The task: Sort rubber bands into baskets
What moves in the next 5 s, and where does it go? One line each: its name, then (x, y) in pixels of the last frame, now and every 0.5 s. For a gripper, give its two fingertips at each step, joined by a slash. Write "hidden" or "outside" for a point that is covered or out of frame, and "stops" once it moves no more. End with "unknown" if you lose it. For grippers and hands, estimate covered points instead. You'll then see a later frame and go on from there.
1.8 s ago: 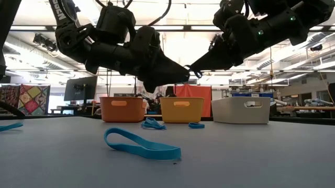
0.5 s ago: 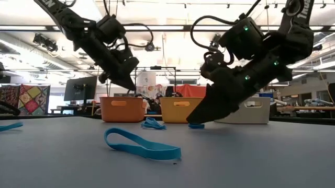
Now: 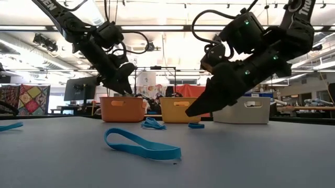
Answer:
blue rubber band: (196, 125) (198, 120) (200, 117) (180, 96) (175, 90) (175, 89) (173, 88) (153, 87) (133, 88) (126, 92) hidden
robot's left gripper: (124, 94)/(131, 93) (132, 91)/(138, 89) (158, 65)/(157, 58) (167, 71)/(165, 66) (172, 78)/(170, 73) (172, 76)/(171, 75) (173, 73)/(173, 73) (161, 70)/(161, 70) (134, 75)/(134, 75) (123, 84)/(125, 84) (122, 82)/(126, 81)
robot's right gripper: (186, 113)/(188, 115) (198, 128)/(200, 126) (195, 124)/(195, 123) (172, 98)/(172, 98) (168, 93)/(168, 93) (167, 90)/(167, 90) (165, 87)/(166, 87) (179, 107)/(183, 108) (187, 117)/(192, 117) (181, 112)/(185, 113) (179, 108)/(183, 110)

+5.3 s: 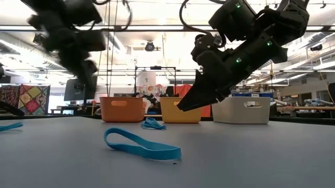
blue rubber band: (10, 127) (10, 127) (10, 127) (14, 123) (86, 95) (121, 80) (121, 91) hidden hidden hidden hidden
robot's left gripper: (97, 90)/(94, 87) (41, 102)/(27, 98) (25, 125)/(8, 125) (19, 128)/(18, 128) (98, 86)/(97, 86) (128, 72)/(128, 72) (121, 86)/(123, 87) (119, 86)/(125, 88) (121, 81)/(126, 82) (129, 74)/(133, 74) (128, 79)/(132, 80)
robot's right gripper: (179, 107)/(182, 109) (176, 103)/(180, 106) (176, 103)/(179, 106) (176, 103)/(180, 105) (176, 103)/(180, 106) (176, 104)/(180, 107) (176, 104)/(180, 107) (176, 104)/(180, 107) (177, 104)/(180, 107) (178, 107)/(181, 109) (187, 117)/(190, 116)

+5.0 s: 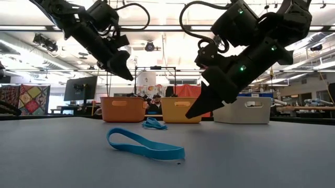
robot's left gripper: (128, 79)/(132, 80) (126, 82)/(130, 83) (119, 70)/(122, 69) (39, 88)/(35, 83) outside outside outside outside outside (72, 90)/(72, 90) (107, 90)/(107, 90)
robot's right gripper: (187, 117)/(190, 116) (187, 118)/(191, 117) (192, 123)/(193, 121) (197, 124)/(196, 123) (205, 105)/(202, 107) (201, 92)/(197, 96) (199, 88)/(195, 93) (198, 86)/(194, 91) (196, 83)/(192, 89) (197, 83)/(194, 90) (211, 96)/(209, 103)

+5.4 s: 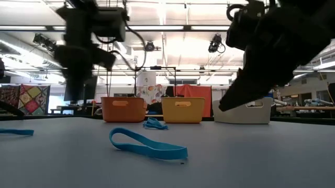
blue rubber band: (16, 132) (16, 132) (16, 132) (25, 129) (71, 113) (110, 95) (129, 84) hidden hidden hidden hidden
robot's left gripper: (77, 103)/(77, 103) (30, 106)/(30, 106) (15, 112)/(13, 110) outside (43, 118)/(43, 118) (112, 95)/(112, 95) (130, 76)/(131, 76) (122, 82)/(127, 83) (123, 86)/(126, 85) (91, 82)/(94, 77) (22, 94)/(18, 86)
robot's right gripper: (222, 105)/(221, 110) (234, 111)/(236, 114) (235, 111)/(236, 113) (234, 111)/(235, 113) (230, 108)/(232, 110) (234, 109)/(235, 111) (233, 108)/(236, 111) (231, 106)/(235, 110) (235, 108)/(238, 111) (232, 110)/(233, 110) (233, 113)/(233, 113)

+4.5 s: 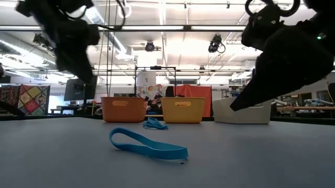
blue rubber band: hidden hidden hidden hidden hidden hidden hidden hidden (57, 102) (107, 89) (122, 92)
robot's left gripper: (91, 82)/(94, 77) (22, 94)/(18, 86) outside outside outside outside outside outside (63, 95)/(63, 95) (111, 82)/(111, 82) (125, 83)/(125, 83)
robot's right gripper: (232, 110)/(233, 110) (233, 113)/(233, 113) (236, 114)/(235, 113) (238, 116)/(236, 114) (240, 117)/(237, 115) (251, 123)/(244, 121) (252, 123)/(244, 121) (247, 120)/(242, 120) (238, 113)/(236, 116) (227, 102)/(231, 107) (208, 95)/(216, 100)

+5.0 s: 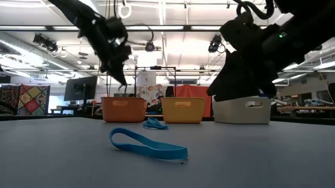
blue rubber band: (148, 145) (148, 145) (148, 145) (148, 145) (145, 145) (146, 146) (154, 132) (163, 115) (171, 97) (161, 91) (151, 86)
robot's left gripper: (125, 83)/(125, 83) (126, 92)/(129, 92) (128, 74)/(131, 72) (122, 77)/(120, 71) (108, 78)/(102, 69) (116, 83)/(108, 74) (126, 88)/(113, 75) (154, 81)/(146, 65) (158, 87)/(156, 83) (157, 96)/(157, 96) (145, 81)/(145, 81)
robot's right gripper: (208, 95)/(216, 100) (211, 96)/(219, 102) (213, 97)/(218, 105) (173, 95)/(180, 106) (129, 142)/(141, 147) (133, 151)/(135, 152) (155, 101)/(155, 101) (159, 85)/(159, 85) (160, 83)/(160, 83) (174, 103)/(180, 103) (196, 124)/(208, 120)

